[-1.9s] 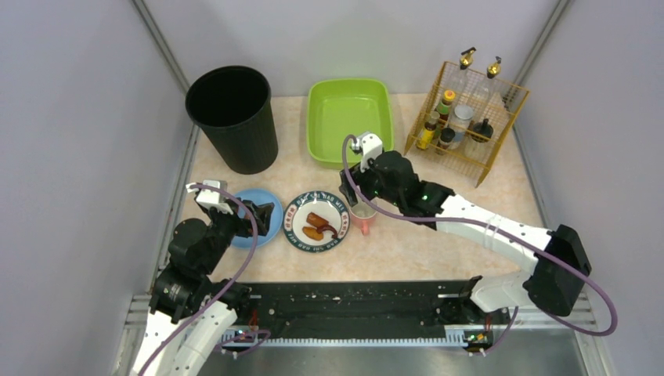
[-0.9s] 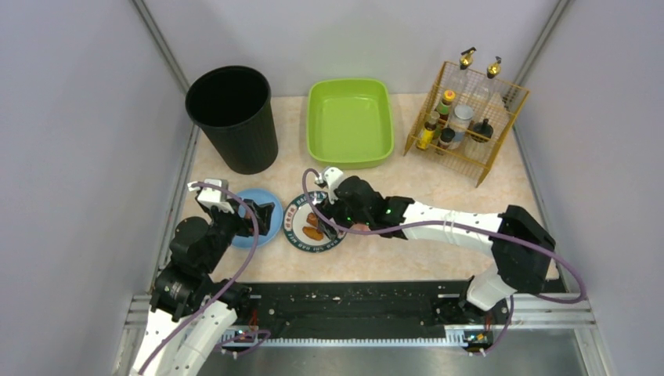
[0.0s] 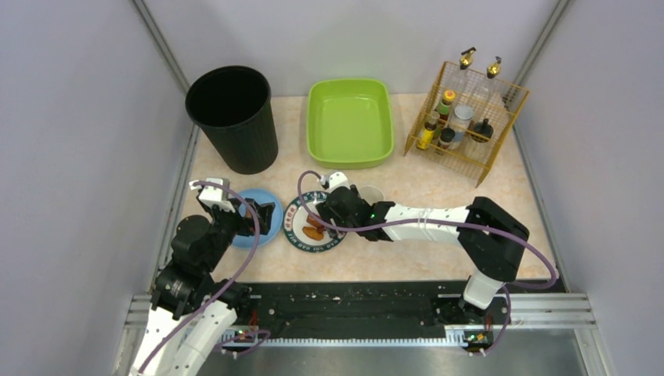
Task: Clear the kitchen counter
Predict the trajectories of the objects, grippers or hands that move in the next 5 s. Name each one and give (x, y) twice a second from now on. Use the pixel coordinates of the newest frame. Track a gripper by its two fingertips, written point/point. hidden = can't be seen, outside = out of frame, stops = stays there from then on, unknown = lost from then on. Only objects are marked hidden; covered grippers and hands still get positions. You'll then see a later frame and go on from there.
pink mug: (368, 204) (368, 204) hidden hidden (366, 212) (366, 212) (365, 209) (363, 197) (365, 162) (369, 128) (369, 131)
robot's right gripper: (328, 223)/(348, 211) (327, 225)/(347, 213) (324, 222)/(344, 209) (327, 200)/(347, 189) (338, 204)/(353, 195) (346, 214)/(360, 206) (352, 211)/(356, 209) (355, 203)/(357, 202) (358, 149)/(359, 149) (358, 108)/(359, 108) (359, 124)/(361, 124)

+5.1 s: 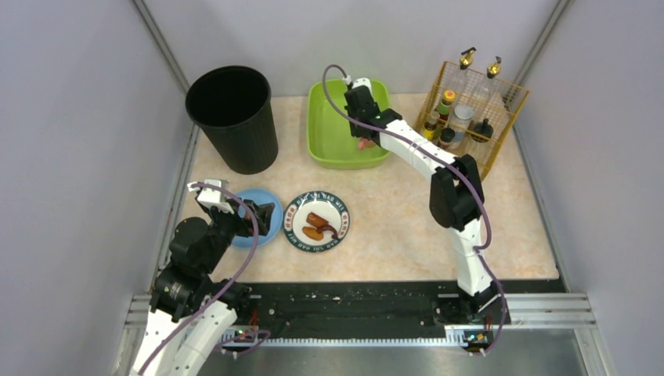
pink mug: (369, 133) (375, 144) (380, 154) (383, 161) stops
green plastic tub: (350, 123) (352, 130) (354, 137) stops
robot's left gripper: (242, 199)/(272, 203) (242, 199)/(272, 203) (242, 199)/(272, 203) (242, 199)/(272, 203) (242, 199)/(272, 203) (242, 199)/(272, 203) (243, 199)/(274, 203) (252, 211)/(279, 207) (270, 227)/(291, 218) stops
robot's right gripper: (359, 128)/(360, 127) (362, 144)/(364, 144) (370, 155)/(371, 155) (371, 160)/(373, 160) (366, 161)/(377, 159) (362, 147)/(381, 143) (350, 155)/(372, 149) (352, 210)/(372, 205) (347, 216)/(363, 216) (346, 223)/(358, 225) (337, 221)/(344, 223)

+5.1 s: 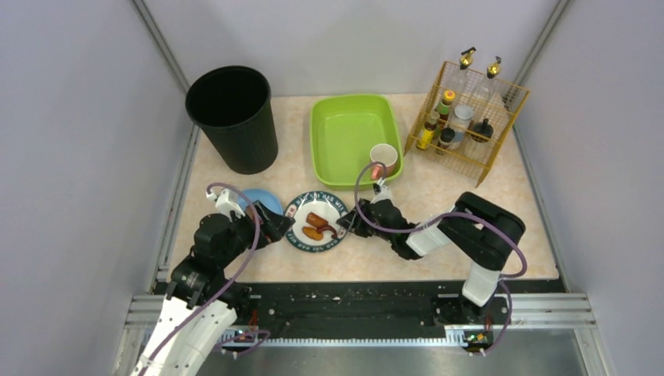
white plate with green rim: (316, 221) (316, 223) (320, 226) (324, 228) (323, 223) (320, 224) (320, 223) (324, 219) (328, 214) (330, 207) (318, 156)
orange-brown meat chunk: (317, 220) (316, 222) (320, 225) (324, 227) (323, 222) (321, 223) (322, 222) (325, 218) (329, 213) (331, 206) (318, 155)
golden chicken wing: (312, 233) (313, 236) (318, 239) (322, 242) (322, 238) (320, 239) (321, 239) (325, 235) (328, 230) (330, 222) (319, 171)
dark red octopus tentacle: (328, 231) (328, 232) (333, 234) (338, 235) (338, 230) (336, 231) (338, 230) (341, 226) (345, 221) (348, 214) (336, 159)
robot's left gripper: (272, 227)/(293, 219) (272, 228)/(293, 219) (274, 229)/(295, 221) (281, 233)/(300, 226) (284, 233)/(302, 228) (288, 234)/(303, 229) (293, 233)/(298, 230) (297, 229)/(297, 229) (301, 223)/(301, 223) (304, 215)/(304, 215) (295, 170)/(295, 169)
robot's right gripper: (338, 221)/(343, 223) (341, 224)/(342, 224) (349, 225)/(350, 225) (353, 222)/(353, 222) (352, 214)/(352, 214) (350, 214)/(350, 214) (350, 213)/(350, 213) (352, 211)/(353, 211) (350, 205)/(359, 205) (375, 189)/(385, 190) (382, 196)/(392, 196)

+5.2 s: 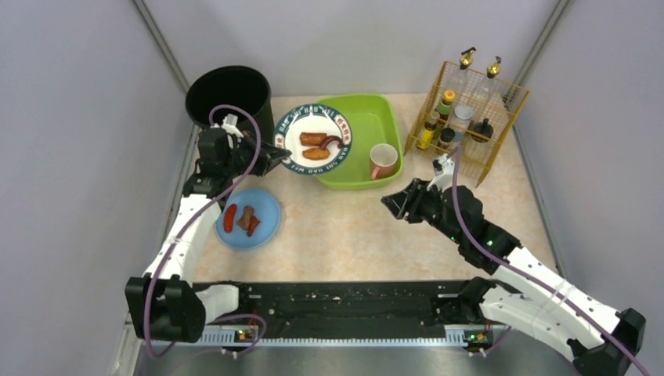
white plate with green rim: (313, 138) (295, 90) (254, 79) (222, 84) (215, 91) (208, 98) (203, 92) (201, 76) (203, 59) (247, 52) (321, 78)
orange-brown meat chunk: (313, 138) (295, 90) (253, 79) (222, 84) (220, 93) (218, 102) (234, 111) hidden hidden hidden hidden
golden chicken wing: (315, 154) (300, 105) (262, 91) (234, 94) (231, 104) (227, 114) hidden hidden hidden hidden hidden
dark red octopus tentacle: (332, 140) (314, 90) (273, 73) (242, 76) (241, 89) (239, 103) hidden hidden hidden hidden hidden
robot's left gripper: (289, 152)/(290, 152) (271, 102)/(271, 102) (233, 98)/(233, 98) (206, 106)/(206, 105) (197, 114)/(197, 114) (190, 118)/(191, 117) (189, 106)/(189, 105) (187, 94)/(187, 93) (185, 83)/(185, 82) (225, 70)/(225, 70) (298, 90)/(299, 89)
robot's right gripper: (384, 197)/(394, 197) (383, 201)/(393, 201) (379, 205)/(389, 205) (376, 206)/(386, 206) (375, 208)/(385, 207) (374, 210)/(384, 209) (376, 212)/(385, 211) (376, 211)/(385, 210) (376, 213)/(385, 212) (386, 212)/(396, 210) (392, 211)/(403, 210)

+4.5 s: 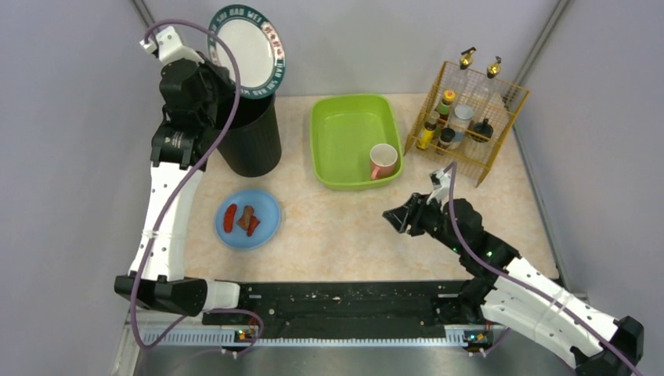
white plate with green rim: (247, 52) (321, 78) (343, 98) (350, 119) (353, 130) (354, 133) stops
robot's left gripper: (223, 70)/(224, 70) (297, 89)/(298, 89) (320, 107)/(320, 106) (330, 127)/(330, 127) (335, 136)/(335, 135) (333, 139)/(340, 133) (330, 147)/(347, 133) (323, 138)/(344, 125) (308, 148)/(332, 139) (281, 177)/(307, 170) (250, 198)/(276, 190)
robot's right gripper: (385, 212)/(396, 211) (392, 211)/(403, 210) (398, 211)/(409, 210) (401, 213)/(412, 212) (401, 213)/(413, 212) (401, 213)/(413, 212) (401, 214)/(413, 212) (398, 215)/(411, 214) (379, 220)/(392, 216) (341, 224)/(353, 220) (307, 224)/(319, 221)

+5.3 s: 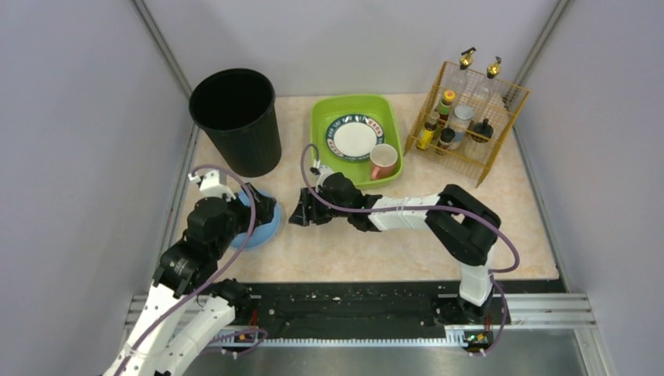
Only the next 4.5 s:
blue plate: (248, 219) (248, 219) (248, 219) (249, 222) (260, 231) (281, 234) (302, 229) (315, 225) (320, 226) (325, 226)
red sausage: hidden hidden hidden (241, 228) (266, 245) (288, 249) (305, 250) (314, 252) (321, 252) (328, 252)
brown meat slice: hidden hidden hidden hidden (273, 235) (296, 237) (316, 233) (329, 230) (334, 231) (340, 232)
small red meat piece: hidden hidden hidden hidden (284, 239) (306, 241) (327, 237) (341, 234) (347, 235) (352, 237)
robot's left gripper: (248, 207)/(273, 199) (241, 217)/(266, 209) (240, 219)/(265, 211) (239, 219)/(265, 211) (239, 219)/(265, 212) (248, 219)/(275, 212) (259, 217)/(285, 212) (276, 225)/(298, 222) (290, 224)/(293, 224) (296, 223)/(297, 223)
robot's right gripper: (290, 220)/(302, 218) (275, 220)/(288, 218) (272, 219)/(278, 219) (276, 220)/(277, 220) (283, 222)/(284, 222) (309, 223)/(310, 223) (333, 215)/(333, 215) (343, 210)/(344, 210) (349, 213)/(349, 213) (354, 213)/(355, 212)

